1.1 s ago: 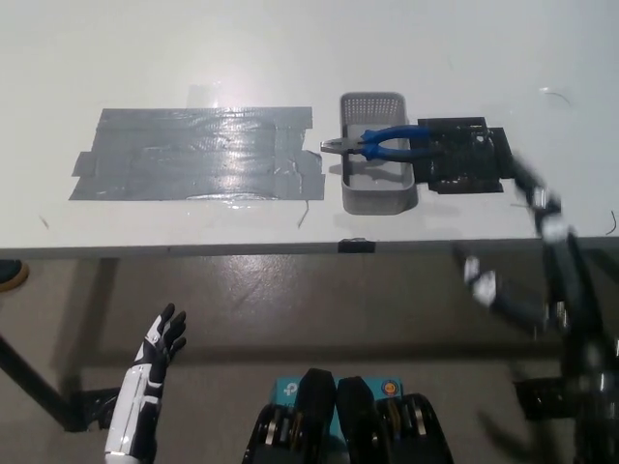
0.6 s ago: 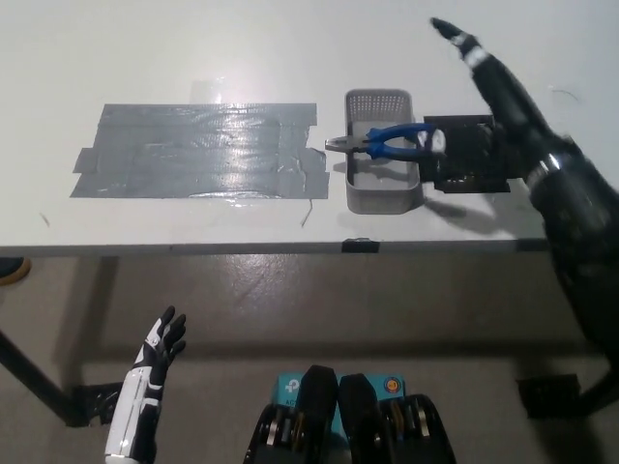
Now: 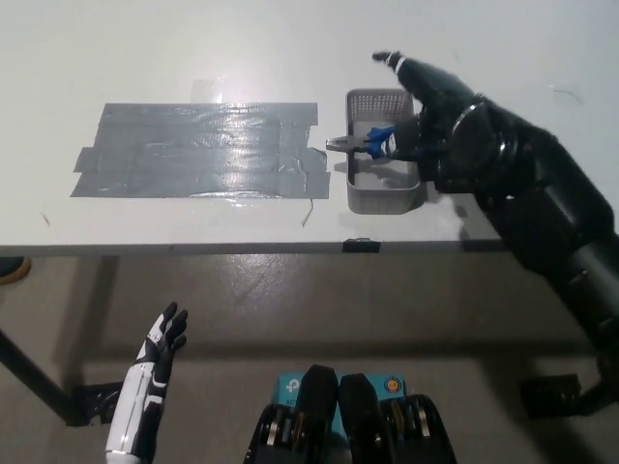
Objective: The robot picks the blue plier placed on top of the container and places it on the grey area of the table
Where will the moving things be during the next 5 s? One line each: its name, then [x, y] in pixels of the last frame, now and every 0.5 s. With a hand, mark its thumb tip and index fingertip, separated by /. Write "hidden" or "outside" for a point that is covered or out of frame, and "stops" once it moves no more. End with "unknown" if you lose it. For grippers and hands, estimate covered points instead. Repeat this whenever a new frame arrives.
blue-handled pliers: [388, 143] [388, 143] [388, 143] [388, 143] [395, 143] [403, 144] [416, 127] [408, 90] [312, 66] [217, 88] [241, 133]
left robot hand: [166, 350]/[174, 304] [174, 355]/[176, 302] [171, 348]/[177, 295] [173, 342]/[179, 287] [171, 339]/[178, 284] [170, 334]/[177, 280] [170, 334]/[177, 280] [170, 334]/[177, 281] [173, 336]/[180, 282] [180, 337]/[189, 281] [191, 332]/[200, 271]
right robot hand: [373, 148]/[373, 56] [375, 161]/[366, 74] [378, 169]/[363, 84] [373, 184]/[357, 106] [383, 169]/[365, 118] [389, 163]/[374, 128] [399, 146]/[384, 113] [389, 112]/[372, 76] [291, 90]/[272, 48] [195, 114]/[168, 63] [215, 143]/[181, 71]

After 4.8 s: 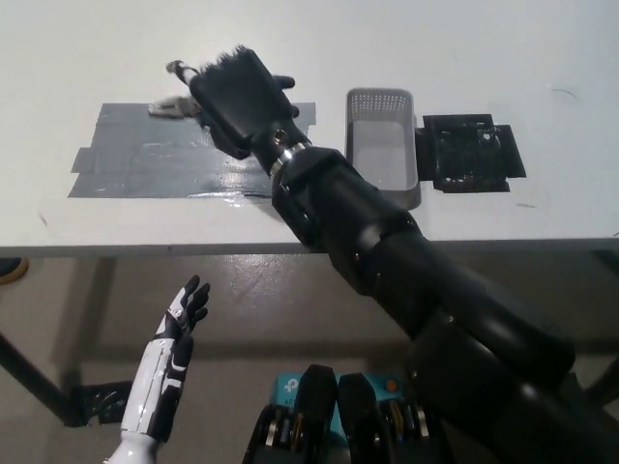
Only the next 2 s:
blue-handled pliers: [225, 102] [265, 180] stops
left robot hand: [187, 336]/[196, 276] [197, 325]/[206, 264] [204, 323]/[209, 261] [202, 315]/[210, 257] [206, 307]/[214, 254]
right robot hand: [204, 128]/[168, 68] [232, 165]/[200, 75] [261, 111]/[243, 29] [320, 28]/[344, 3] [432, 138]/[461, 14]

